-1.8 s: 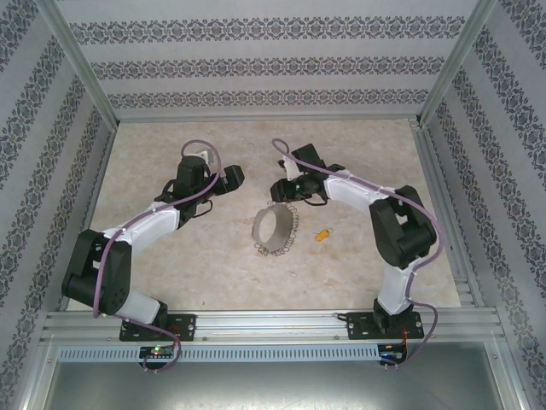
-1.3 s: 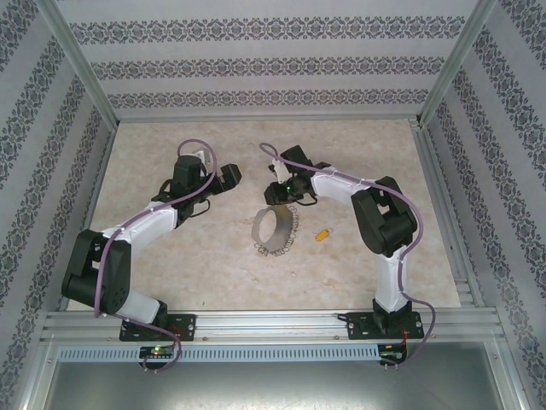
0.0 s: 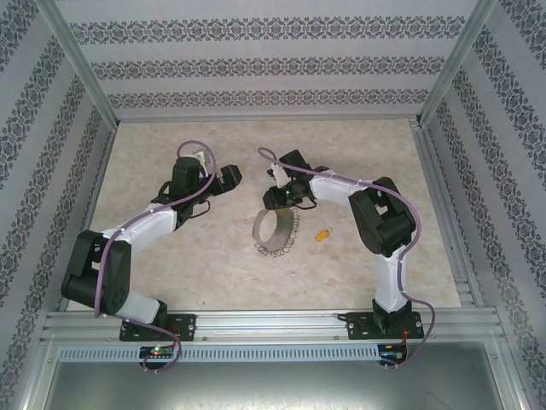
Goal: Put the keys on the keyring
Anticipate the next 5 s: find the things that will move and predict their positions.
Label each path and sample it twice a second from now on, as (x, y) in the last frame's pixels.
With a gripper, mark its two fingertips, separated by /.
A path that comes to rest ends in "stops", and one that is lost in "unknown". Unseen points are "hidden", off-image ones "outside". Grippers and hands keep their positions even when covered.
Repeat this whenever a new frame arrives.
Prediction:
large metal keyring with clips: (276, 228) (277, 227) (277, 227) (277, 227) (276, 228) (274, 228) (279, 213) (284, 198) (283, 189) (273, 197) (277, 188)
robot's left gripper: (215, 180)/(237, 172) (215, 180)/(237, 172) (216, 180)/(238, 172) (216, 180)/(238, 172) (216, 180)/(238, 172) (212, 175)/(236, 168) (226, 167)/(239, 169) (258, 160)/(262, 164) (269, 162)/(270, 165) (275, 168)/(275, 170) (274, 166)/(275, 170)
robot's right gripper: (267, 205)/(274, 204) (270, 204)/(277, 203) (271, 206)/(278, 204) (269, 203)/(274, 202) (270, 204)/(274, 204) (269, 201)/(270, 201) (272, 172)/(272, 171) (278, 163)/(278, 163) (281, 162)/(281, 162) (275, 165)/(275, 165) (273, 167)/(273, 166)

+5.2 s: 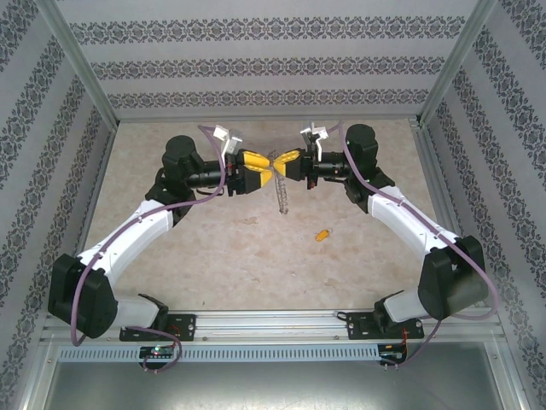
large metal keyring with clips: (279, 182) (274, 190) (270, 197) (270, 196) (275, 195) (273, 198) (273, 207) (271, 210) (270, 205) (271, 195) (274, 190)
robot's left gripper: (268, 163)/(271, 173) (266, 160)/(268, 167) (267, 161)/(268, 166) (268, 165)/(269, 167) (270, 171)/(270, 171) (271, 177)/(271, 178) (270, 181)/(270, 181) (270, 182)/(270, 182) (269, 179)/(270, 182) (257, 159)/(261, 164) (265, 163)/(266, 167)
robot's right gripper: (274, 165)/(274, 165) (275, 165)/(275, 165) (272, 168)/(272, 167) (271, 169)/(271, 168) (273, 169)/(273, 163) (290, 168)/(292, 161) (281, 185)/(281, 179) (275, 189)/(275, 183) (271, 184)/(271, 184) (275, 174)/(275, 174) (275, 166)/(275, 166)

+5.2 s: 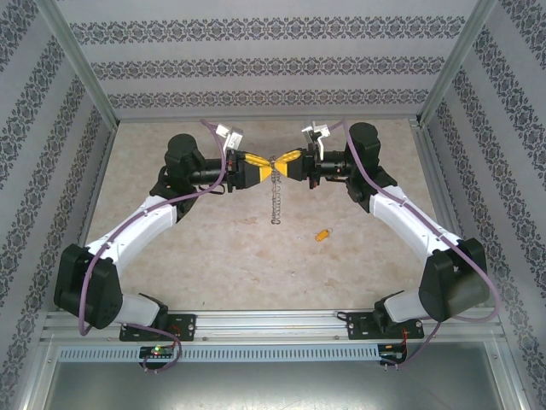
large metal keyring with clips: (276, 190) (283, 190) (285, 182) (274, 194) (278, 196) (280, 190) (282, 189) (284, 193) stops
robot's left gripper: (270, 166)/(271, 170) (276, 167)/(276, 169) (275, 168)/(275, 168) (269, 184)/(270, 184) (274, 186)/(274, 186) (276, 182)/(276, 182) stops
robot's right gripper: (275, 165)/(275, 165) (276, 164)/(276, 164) (293, 158)/(296, 150) (287, 175)/(289, 170) (280, 190)/(282, 186) (278, 186)/(279, 182) (279, 179)/(279, 179) (281, 178)/(282, 174) (278, 179)/(279, 175) (287, 180)/(288, 174) (280, 184)/(282, 179)

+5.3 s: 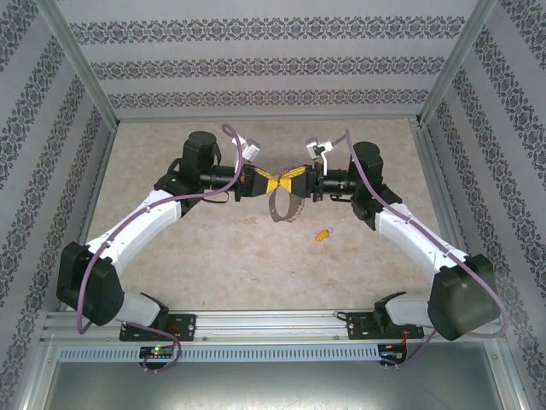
large metal keyring with clips: (288, 194) (278, 201) (277, 203) (279, 203) (275, 207) (266, 213) (265, 214) (270, 215) (271, 218) (270, 213) (275, 206)
robot's left gripper: (277, 183)/(277, 183) (276, 181)/(277, 184) (257, 164)/(263, 174) (261, 171)/(263, 174) (265, 174)/(265, 178) (268, 182)/(268, 185) (270, 186)/(270, 189) (270, 189)/(270, 190) (269, 191)/(269, 191) (269, 189)/(269, 189) (269, 178)/(269, 178)
robot's right gripper: (280, 182)/(281, 180) (279, 180)/(279, 180) (278, 180)/(278, 180) (278, 183)/(278, 183) (275, 188)/(275, 188) (274, 190)/(274, 190) (273, 190)/(273, 190) (273, 191)/(273, 191) (272, 191)/(272, 191) (272, 183)/(274, 179) (297, 161)/(307, 159)

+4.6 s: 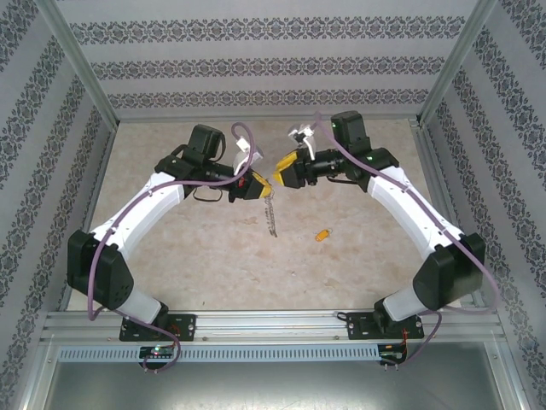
large metal keyring with clips: (270, 209) (276, 205) (272, 201) stops
robot's left gripper: (270, 190)/(270, 190) (268, 178)/(268, 178) stops
robot's right gripper: (274, 176)/(278, 169) (305, 167)/(316, 168) (322, 208)/(333, 212) (327, 219)/(338, 225) (327, 223)/(336, 229) (330, 229)/(330, 229) (326, 221)/(335, 226) (320, 235)/(331, 236) (325, 235)/(335, 235) (329, 230)/(330, 230) (331, 221)/(331, 221)

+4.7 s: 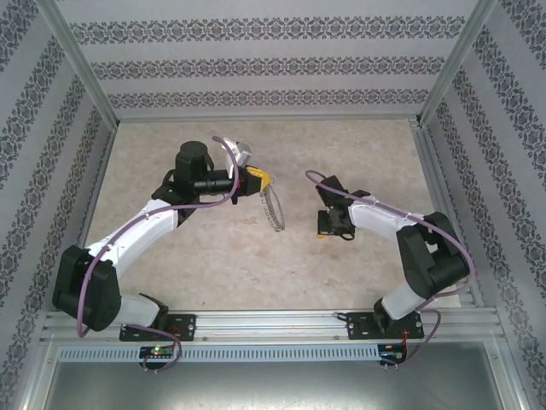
key with yellow tag: (323, 234) (325, 224) (314, 198) (303, 172) (289, 185) (289, 194) (283, 198) (284, 193) stops
robot's left gripper: (269, 179)/(269, 179) (266, 179)/(267, 179) (267, 181)/(267, 181) (270, 185)/(270, 185) (274, 186)/(274, 186) (276, 185)/(276, 185) stops
robot's right gripper: (331, 229)/(331, 229) (326, 213)/(326, 213) (315, 180)/(315, 180) (306, 163)/(306, 163) (294, 176)/(294, 176) (293, 186)/(293, 185) (287, 189)/(287, 188) (287, 184)/(287, 184) (285, 180)/(285, 180) (288, 182)/(288, 181) (291, 183)/(291, 183)

